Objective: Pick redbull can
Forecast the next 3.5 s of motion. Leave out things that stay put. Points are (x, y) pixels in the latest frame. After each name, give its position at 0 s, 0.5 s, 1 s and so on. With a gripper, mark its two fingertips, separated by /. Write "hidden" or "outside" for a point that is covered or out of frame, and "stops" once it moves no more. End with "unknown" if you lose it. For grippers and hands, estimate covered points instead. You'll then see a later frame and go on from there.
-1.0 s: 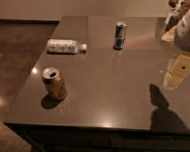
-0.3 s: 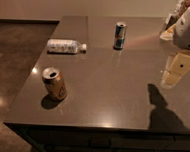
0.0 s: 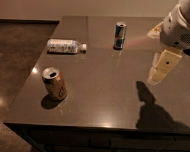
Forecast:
robot gripper: (152, 82)/(149, 35) (129, 82)/(127, 36) (111, 85)/(110, 40) (95, 90)/(95, 44) (79, 94)/(80, 49) (73, 95)/(75, 52) (66, 96)/(71, 54) (62, 96)/(68, 55)

